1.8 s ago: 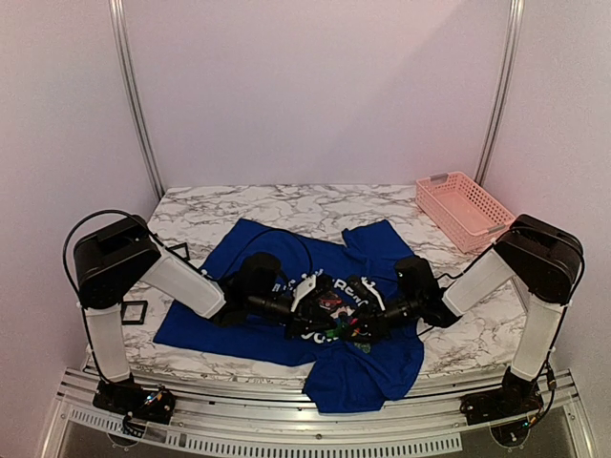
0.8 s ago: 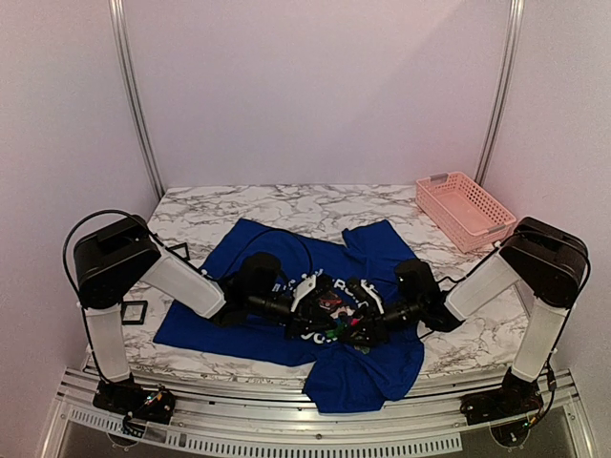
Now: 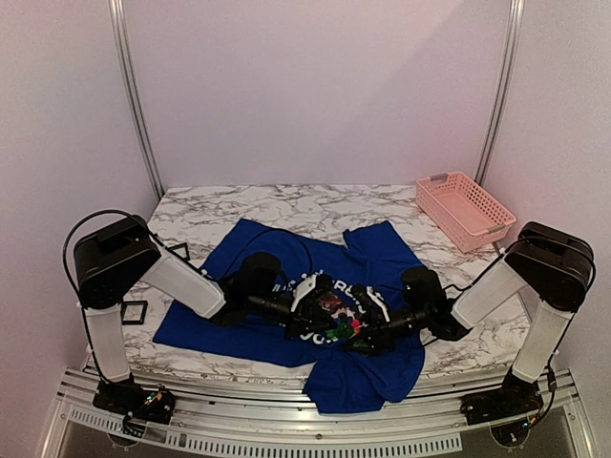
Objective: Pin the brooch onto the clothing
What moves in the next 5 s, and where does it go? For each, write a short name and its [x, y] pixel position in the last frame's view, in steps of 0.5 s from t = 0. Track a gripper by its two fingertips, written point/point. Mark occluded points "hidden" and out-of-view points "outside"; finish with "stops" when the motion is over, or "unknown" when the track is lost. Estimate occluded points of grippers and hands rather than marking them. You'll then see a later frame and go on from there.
robot's left gripper: [336, 326]/[336, 326] [336, 325]/[336, 326] [336, 326]/[336, 326] [336, 326]/[336, 326] [336, 324]/[336, 325] [335, 324]/[335, 324] [335, 325]/[335, 328] [336, 323]/[334, 341] [333, 321]/[334, 339] [334, 319]/[336, 337] [339, 322]/[344, 338]
robot's right gripper: [344, 347]/[344, 336] [341, 343]/[342, 334] [341, 341]/[341, 333] [342, 337]/[342, 332] [343, 333]/[343, 330] [347, 333]/[347, 330] stops

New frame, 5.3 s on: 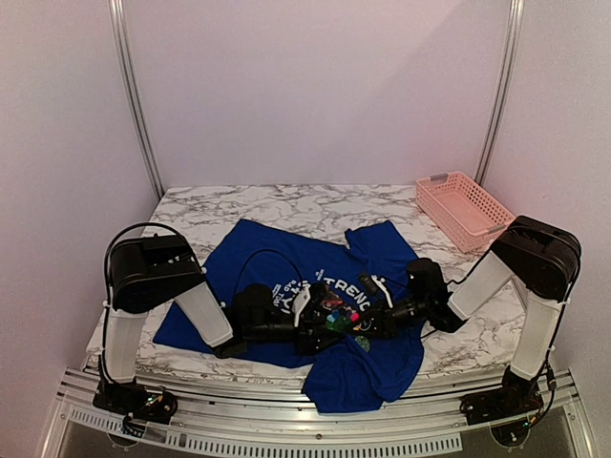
robot's left gripper: [339, 319]/[345, 337] [342, 319]/[347, 332] [342, 318]/[348, 334] [340, 320]/[345, 331] [339, 318]/[346, 333] [339, 317]/[344, 327] [339, 316]/[343, 325] [342, 319]/[344, 326] [345, 318]/[349, 334] stops

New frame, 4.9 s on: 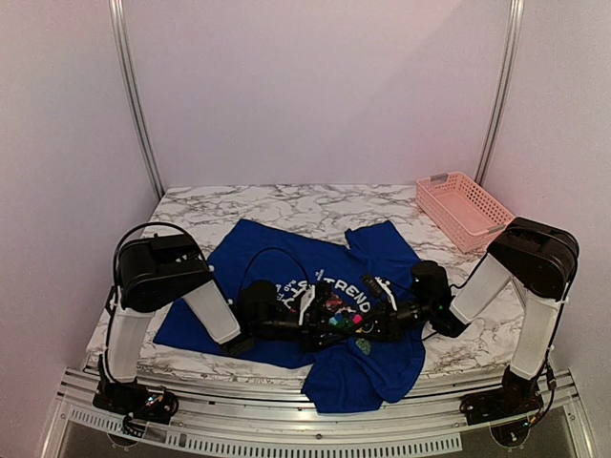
robot's left gripper: [348, 325]/[349, 335] [349, 326]/[349, 332] [350, 325]/[350, 330] [353, 323]/[352, 330] [354, 324]/[353, 330] [355, 323]/[351, 342] [348, 320]/[342, 344] [330, 310]/[319, 339] [288, 321]/[271, 346] [272, 310]/[257, 337] [245, 299]/[237, 322]
robot's right gripper: [350, 331]/[350, 330] [350, 331]/[350, 330] [351, 330]/[350, 329] [352, 330]/[351, 329] [352, 330]/[352, 329] [351, 332]/[351, 331] [350, 328]/[350, 327] [345, 322]/[345, 320] [333, 321]/[335, 304] [343, 343]/[342, 314] [365, 284]/[376, 267]

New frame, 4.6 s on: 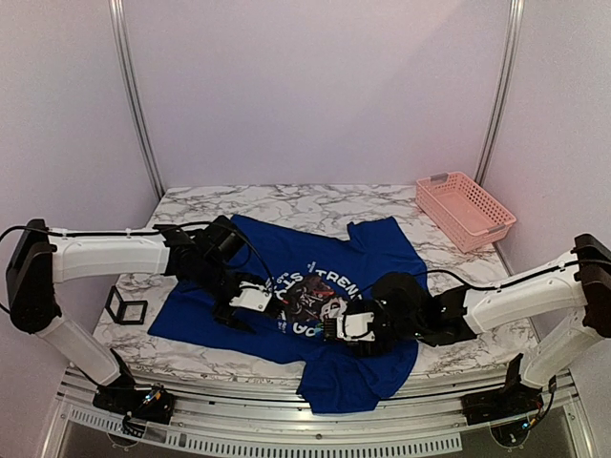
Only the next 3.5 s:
rainbow flower brooch: [335, 328] [336, 327] [336, 326] [345, 303] [347, 298] stops
blue printed T-shirt: [303, 302] [304, 302] [305, 302] [308, 291] stops
robot's left gripper: [269, 306]/[255, 333] [242, 300]/[234, 322] [235, 300]/[228, 322] [232, 307]/[222, 329] [245, 283]/[240, 308] [237, 229]/[241, 246] [225, 229]/[231, 244] [221, 226]/[230, 244]
robot's right gripper: [345, 343]/[344, 313] [372, 277]/[384, 265] [378, 273]/[392, 270] [373, 238]/[386, 236] [371, 229]/[385, 225] [409, 280]/[409, 280] [417, 298]/[417, 298] [412, 288]/[424, 289]

